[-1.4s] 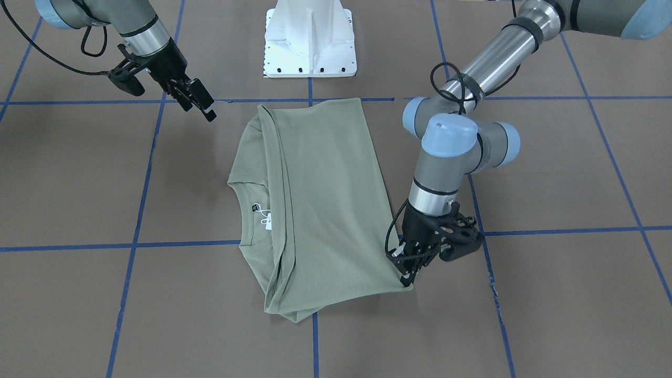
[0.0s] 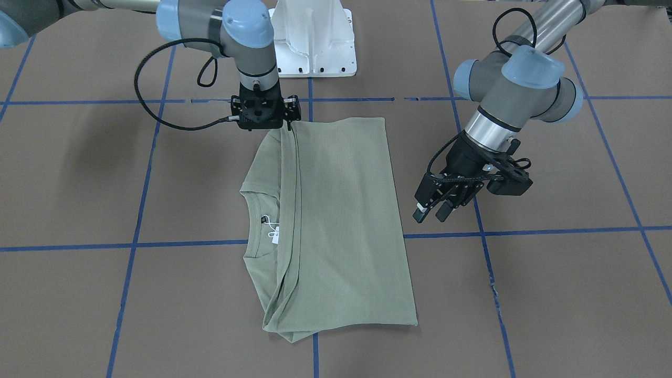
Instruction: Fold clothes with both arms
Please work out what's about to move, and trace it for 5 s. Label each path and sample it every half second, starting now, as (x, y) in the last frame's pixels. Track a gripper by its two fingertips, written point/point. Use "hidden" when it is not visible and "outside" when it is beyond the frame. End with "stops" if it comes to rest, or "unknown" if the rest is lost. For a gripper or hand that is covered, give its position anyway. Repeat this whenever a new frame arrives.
robot's left gripper: (438, 220)/(417, 221) (442, 218)/(421, 219) (442, 216)/(421, 217) (442, 215)/(421, 216) (440, 211)/(419, 212) (438, 203)/(417, 202) (437, 196)/(416, 195) (440, 183)/(420, 181) stops
robot's right gripper: (289, 129)/(254, 130) (300, 134)/(266, 138) (298, 133)/(264, 138) (296, 131)/(263, 135) (282, 133)/(248, 138) (229, 125)/(194, 131) (240, 128)/(204, 134) (279, 152)/(244, 160) (291, 159)/(259, 167) (287, 159)/(269, 163) (278, 160)/(277, 160)

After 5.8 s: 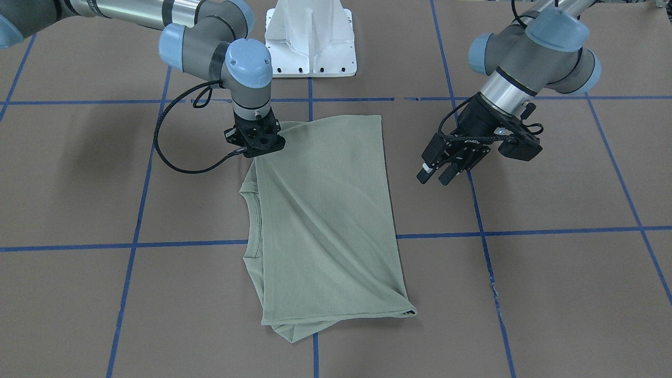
sage green t-shirt: (327, 227) (327, 227) (327, 228) (327, 228) (327, 228) (327, 228) (327, 228) (327, 228) (326, 226) (321, 219) (317, 211)
robot's left gripper: (441, 183)/(420, 181) (440, 183)/(420, 181) (440, 183)/(420, 181) (440, 183)/(420, 181) (440, 183)/(419, 181) (440, 183)/(420, 181) (441, 183)/(421, 181) (442, 182)/(422, 179) (442, 178)/(422, 176) (430, 153)/(414, 154) (399, 122)/(385, 126)
robot's right gripper: (255, 149)/(254, 149) (263, 149)/(244, 153) (284, 138)/(249, 132) (288, 139)/(259, 129) (285, 142)/(259, 131) (282, 144)/(260, 135) (278, 145)/(264, 138) (272, 143)/(270, 142) (273, 136)/(272, 136) (264, 121)/(262, 120) (262, 113)/(260, 112)

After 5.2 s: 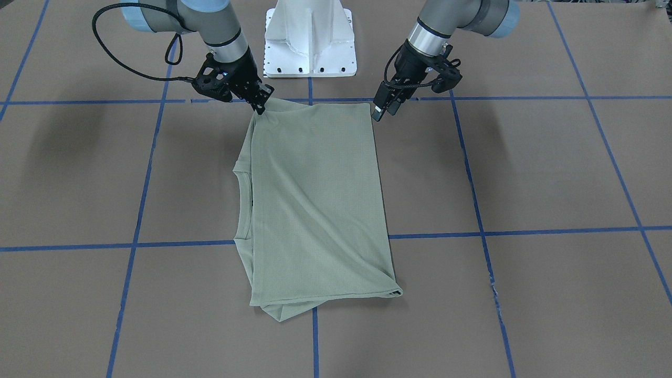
sage green t-shirt: (315, 208) (315, 208) (315, 208) (315, 208) (315, 208) (313, 202) (309, 187) (305, 173) (305, 196) (306, 213) (307, 218)
robot's left gripper: (390, 116)/(375, 121) (383, 114)/(369, 120) (376, 108)/(362, 114) (374, 108)/(361, 113) (370, 110)/(362, 113) (362, 108)/(361, 109) (351, 84)/(350, 84) (341, 60)/(341, 60) (361, 122)/(361, 123) (376, 182)/(375, 183) (378, 219)/(377, 219)
robot's right gripper: (262, 113)/(260, 112) (262, 113)/(260, 112) (262, 113)/(260, 112) (262, 112)/(261, 112) (262, 112)/(261, 111) (262, 111)/(261, 111) (259, 96)/(257, 96) (255, 88)/(253, 87) (249, 138)/(247, 137) (251, 195)/(249, 194) (247, 227)/(246, 226)

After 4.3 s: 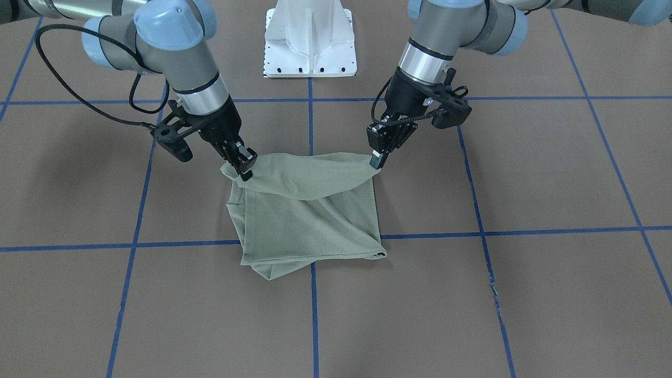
robot's left gripper: (375, 167)/(375, 167) (377, 206)/(376, 206) (400, 262)/(392, 265) (437, 279)/(420, 285) (494, 251)/(474, 249) (616, 228)/(592, 221) outside outside outside outside outside
robot's right gripper: (248, 179)/(247, 178) (249, 218)/(248, 217) (242, 264)/(232, 258) (188, 304)/(154, 290) (66, 304)/(25, 298) outside outside outside outside outside outside

